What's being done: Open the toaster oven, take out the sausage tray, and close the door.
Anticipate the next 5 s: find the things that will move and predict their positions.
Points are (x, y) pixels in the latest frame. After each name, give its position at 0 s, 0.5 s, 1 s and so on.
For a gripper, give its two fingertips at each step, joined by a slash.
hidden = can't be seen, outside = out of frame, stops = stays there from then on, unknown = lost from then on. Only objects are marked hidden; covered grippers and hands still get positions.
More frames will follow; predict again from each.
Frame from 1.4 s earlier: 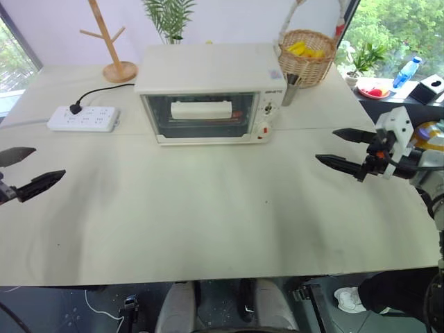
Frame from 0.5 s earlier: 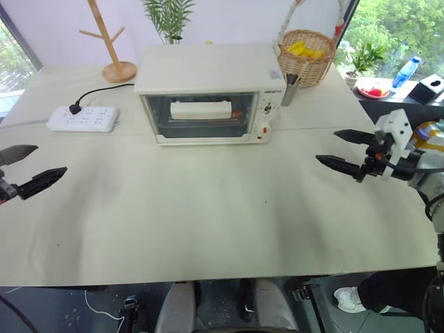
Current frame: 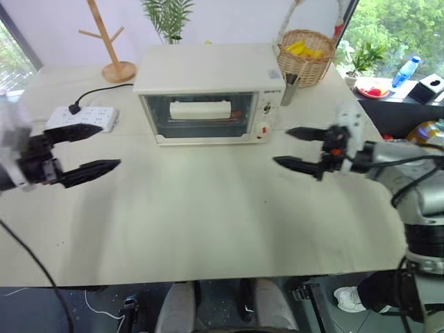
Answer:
glass oven door: (200, 117) (197, 119) (194, 122) (192, 130) (193, 135) (195, 139) (200, 153) (201, 164) (198, 165) stops
left gripper: (103, 128)/(121, 161) (115, 118)/(132, 149) (126, 108)/(143, 137) (143, 100)/(151, 114) (160, 110)/(162, 114) (166, 123)/(168, 127) (173, 147)/(175, 150) (173, 157)/(175, 161) (153, 132)/(157, 141) (134, 124)/(148, 146) (128, 122)/(146, 147)
right gripper: (285, 132)/(273, 158) (259, 128)/(244, 155) (233, 124)/(215, 152) (221, 132)/(204, 160) (220, 140)/(203, 168) (236, 150)/(220, 177) (261, 158)/(246, 187) (261, 146)/(245, 177) (235, 121)/(219, 154) (208, 122)/(203, 140) (199, 121)/(198, 136)

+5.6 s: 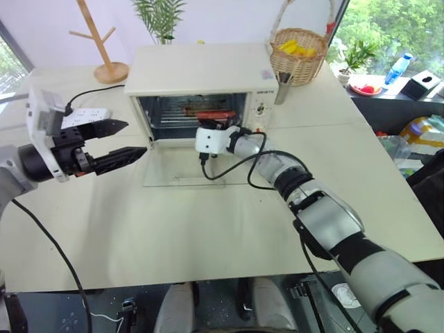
red sausage: (215, 114) (214, 114) (212, 114) (212, 114) (212, 120) (211, 123) (211, 119) stops
left gripper: (129, 123)/(148, 148) (131, 120)/(150, 144) (136, 110)/(152, 133) (143, 107)/(158, 128) (149, 106)/(162, 127) (151, 106)/(164, 127) (151, 104)/(164, 124) stops
right gripper: (198, 120)/(198, 130) (205, 117)/(203, 124) (204, 120)/(203, 124) (203, 121)/(203, 125) (203, 127)/(203, 131) (202, 127)/(202, 132) (202, 117)/(201, 134) (198, 115)/(198, 135) (188, 124)/(189, 139) (189, 122)/(189, 130) (189, 125)/(189, 128)

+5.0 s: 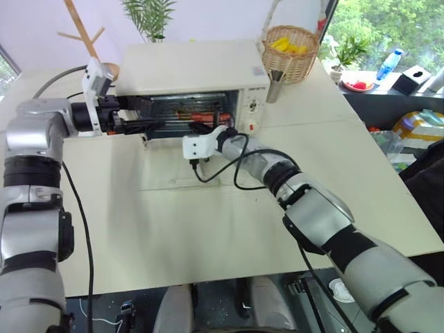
metal baking tray: (189, 115) (189, 119) (192, 127) (196, 139) (199, 148) (203, 153) (203, 155) (203, 157) (201, 160) (185, 168) (142, 182)
red sausage: (210, 117) (210, 120) (214, 130) (221, 142) (226, 150) (232, 153) (234, 155) (235, 157) (234, 159) (221, 168) (189, 175)
left gripper: (152, 103)/(166, 123) (154, 103)/(167, 123) (157, 106)/(170, 125) (160, 110)/(171, 128) (148, 112)/(158, 131) (145, 129)/(149, 141) (165, 144)/(165, 153) (185, 160)/(180, 165) (187, 166)/(183, 171) (176, 176)/(173, 180) (137, 194)/(135, 199)
right gripper: (189, 125)/(189, 128) (188, 128)/(189, 132) (191, 138)/(193, 143) (200, 153)/(203, 159) (206, 162)/(210, 169) (212, 166)/(216, 173) (213, 169)/(218, 175) (215, 171)/(219, 178) (214, 174)/(219, 181) (221, 160)/(222, 184) (260, 155)/(253, 179)

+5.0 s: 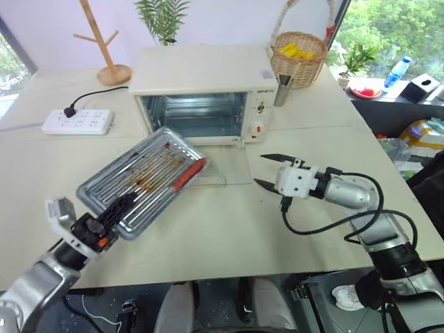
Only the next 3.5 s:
glass oven door: (201, 165) (201, 165) (199, 163) (198, 140) (198, 116) (199, 115) (203, 114) (189, 118)
metal baking tray: (142, 182) (51, 189) (26, 178) (66, 180) (134, 192) (191, 195) (207, 191) (200, 189)
red sausage: (189, 175) (100, 164) (72, 152) (113, 162) (185, 184) (230, 204) (243, 199) (231, 196)
left gripper: (137, 194)/(135, 199) (51, 208)/(53, 212) (24, 199)/(26, 204) (62, 197)/(62, 202) (128, 201)/(126, 206) (174, 198)/(171, 201) (194, 191)/(191, 194) (171, 183)/(166, 187)
right gripper: (260, 155)/(253, 179) (256, 166)/(252, 179) (242, 172)/(241, 176) (248, 157)/(245, 171) (266, 153)/(257, 188) (299, 160)/(282, 190) (305, 172)/(287, 201) (306, 169)/(288, 198)

